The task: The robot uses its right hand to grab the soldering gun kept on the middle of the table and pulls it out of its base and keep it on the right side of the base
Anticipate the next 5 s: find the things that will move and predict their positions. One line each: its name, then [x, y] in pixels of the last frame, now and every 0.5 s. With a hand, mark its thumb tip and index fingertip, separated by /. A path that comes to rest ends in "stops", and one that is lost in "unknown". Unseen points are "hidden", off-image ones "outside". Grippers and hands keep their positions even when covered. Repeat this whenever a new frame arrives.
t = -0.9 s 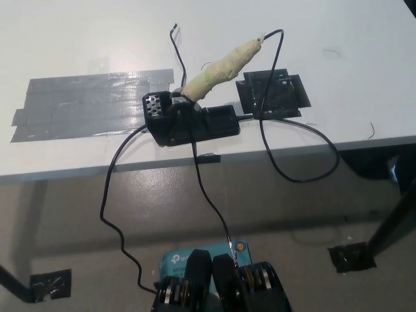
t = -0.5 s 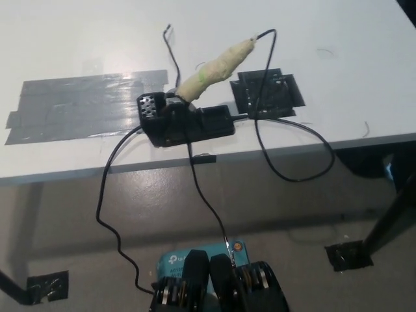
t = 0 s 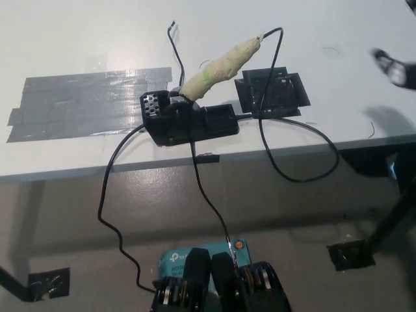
soldering iron with yellow taped handle: [218, 70] [221, 69] [221, 72] [221, 75] [223, 76] [226, 79] [229, 86] [231, 84] [229, 70] [246, 68] [273, 72]
right robot hand: [375, 53]/[402, 0] [275, 11]/[293, 0] [256, 47]/[245, 20] [253, 81]/[222, 43] [263, 94]/[237, 55] [267, 90]/[244, 49] [272, 90]/[249, 56] [278, 82]/[261, 68] [294, 56]/[279, 45] [314, 43]/[300, 33] [336, 35]/[320, 20]

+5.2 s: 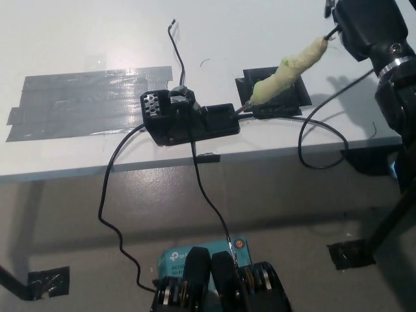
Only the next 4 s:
soldering iron with yellow taped handle: [285, 75] [276, 87] [291, 119] [301, 127] [300, 117] [299, 113] [299, 125] [301, 131] [304, 131]
right robot hand: [345, 33]/[327, 16] [345, 49]/[328, 36] [365, 120]/[352, 108] [373, 124]/[359, 88] [368, 115]/[351, 74] [373, 117]/[356, 73] [376, 125]/[362, 88] [379, 84]/[370, 46] [405, 40]/[401, 6]

